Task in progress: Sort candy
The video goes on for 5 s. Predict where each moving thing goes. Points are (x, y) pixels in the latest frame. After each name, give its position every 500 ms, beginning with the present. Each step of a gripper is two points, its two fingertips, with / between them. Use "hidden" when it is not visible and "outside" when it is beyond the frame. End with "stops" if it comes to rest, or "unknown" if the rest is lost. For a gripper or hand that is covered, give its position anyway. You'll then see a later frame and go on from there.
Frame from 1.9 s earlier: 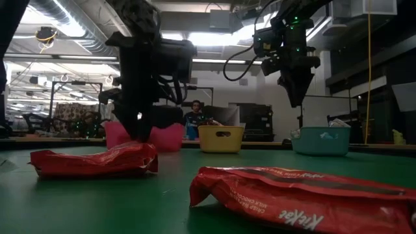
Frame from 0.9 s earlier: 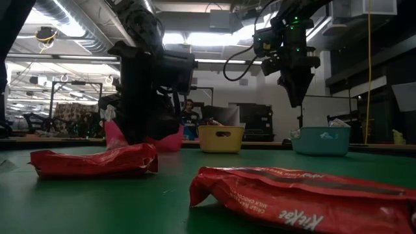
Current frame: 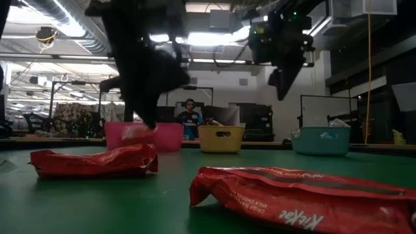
small red candy in clear wrapper: (138, 134) (193, 72) (206, 53) (215, 40) (215, 39) (213, 42) (237, 63) (268, 89) hidden hidden hidden
robot's left gripper: (151, 129)/(151, 129) (199, 63)/(199, 63) (218, 29)/(218, 29) (218, 26)/(218, 26) (219, 25)/(219, 25) (219, 25)/(219, 25) (219, 26)/(219, 26) (216, 31)/(220, 23) (216, 31)/(220, 23) (177, 56)/(179, 45) (66, 45)/(62, 23)
robot's right gripper: (287, 93)/(283, 101) (235, 59)/(225, 66) (219, 26)/(205, 32) (228, 40)/(213, 44) (230, 35)/(213, 39) (223, 31)/(211, 34) (219, 33)/(216, 34) (249, 80)/(247, 80) (307, 100)/(305, 100) (308, 102)/(306, 103) (312, 101)/(303, 104)

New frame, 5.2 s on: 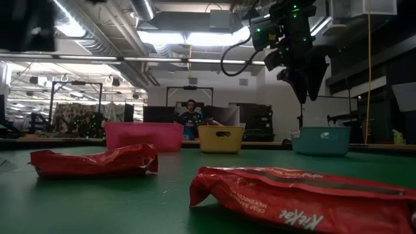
teal candy in clear wrapper: (3, 166) (2, 167) (3, 163) (6, 155) (29, 137) (131, 89) (211, 72) (234, 48) (235, 47) (236, 49) (248, 64)
robot's left gripper: (15, 49)/(5, 23) outside outside outside outside (142, 83)/(142, 83) (217, 60)/(217, 60) (237, 36)/(237, 36) (237, 36)/(237, 36) (237, 36)/(237, 35) (235, 39)/(238, 33)
robot's right gripper: (313, 101)/(303, 104) (309, 101)/(300, 104) (307, 101)/(298, 104) (307, 96)/(297, 103) (284, 82)/(276, 94) (254, 56)/(242, 71) (240, 30)/(222, 44) (249, 28)/(227, 41) (255, 32)/(232, 45) (248, 36)/(238, 42) (244, 40)/(244, 41)

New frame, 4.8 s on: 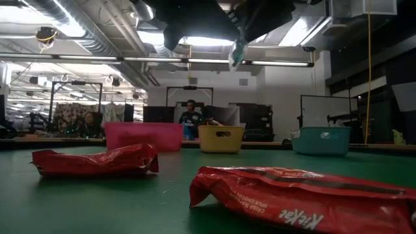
teal candy in clear wrapper: (238, 51) (263, 84) (300, 110) (307, 112) hidden hidden hidden hidden hidden hidden hidden
red KitKat bar: (97, 162) (97, 162) (97, 162) (97, 162) (97, 162) (97, 162) (97, 162) (100, 161) (111, 150) (151, 104) (161, 68)
robot's left gripper: (236, 36)/(237, 35) (234, 42)/(240, 33) (233, 42)/(240, 32) (204, 69)/(207, 59) (152, 88)/(147, 71) (144, 80)/(136, 64) (132, 136)/(121, 131) (127, 168)/(116, 171) (138, 165)/(135, 166) (186, 117)/(186, 116) (173, 69)/(173, 70)
robot's right gripper: (245, 38)/(241, 40) (261, 70)/(261, 70) (298, 101)/(297, 101) (306, 104)/(306, 104) (308, 104)/(303, 104) (298, 104)/(293, 106) (295, 104)/(290, 106) (293, 104)/(288, 106) (292, 101)/(287, 104) (298, 92)/(289, 97) (304, 68)/(300, 80)

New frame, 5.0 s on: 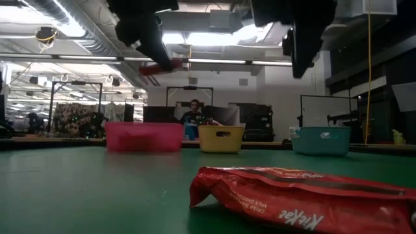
red KitKat bar: (161, 68) (152, 79) (150, 82) (148, 85) hidden hidden hidden hidden hidden hidden hidden
robot's left gripper: (173, 69)/(173, 70) (162, 78)/(162, 81) (157, 84)/(158, 85) (155, 85)/(157, 87) (152, 87)/(155, 90) (171, 74)/(169, 65) (188, 13)/outside (183, 4)/outside outside outside (185, 7)/outside
robot's right gripper: (304, 68)/(300, 80) outside/(288, 18) outside outside outside outside/(312, 7) outside outside outside outside/(385, 147) outside/(362, 146)

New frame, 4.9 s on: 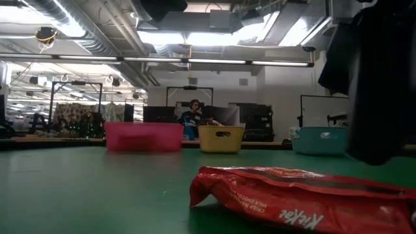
red KitKat bar: (307, 200) (307, 200) (291, 197) (279, 190) (248, 138) (198, 56) (169, 41) (141, 21) (133, 18) (133, 18) (137, 20)
robot's left gripper: (184, 5)/outside (187, 8)/outside (187, 8)/outside (187, 8)/outside (189, 6)/outside (189, 4)/outside (185, 10)/outside (161, 24)/(145, 9) (159, 23)/(144, 9) (158, 22)/(146, 11) (158, 22)/(147, 11)
robot's right gripper: outside/(374, 146) outside/(385, 212) outside/(372, 217) (374, 214)/(370, 213) (318, 115)/(318, 115) (231, 56)/(231, 56) (175, 33)/(175, 34) (166, 23)/(166, 23) (160, 12)/(160, 13) (160, 12)/(160, 13) (158, 10)/(160, 14)

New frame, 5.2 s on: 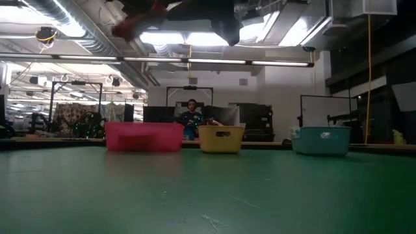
red KitKat bar: (139, 21) (147, 157) (140, 159) (138, 159) (152, 154) (174, 148) (232, 96) (196, 82) (154, 104) (132, 121) hidden
robot's left gripper: (161, 22)/(150, 11) (179, 44)/(174, 37) (157, 75)/(145, 67) (129, 152)/(112, 150) (134, 168)/(120, 169) (154, 162)/(146, 163) (229, 108)/(228, 107) (202, 75)/(202, 75) (136, 109)/(136, 110) (133, 123)/(135, 125) (146, 102)/(148, 103)
robot's right gripper: (161, 1)/(165, 14) outside (217, 9)/(218, 20) (218, 9)/(219, 20) (218, 9)/(219, 20) outside outside (335, 10)/(331, 19) (342, 32)/(337, 40) (338, 61)/(333, 68) (341, 84)/(336, 90)

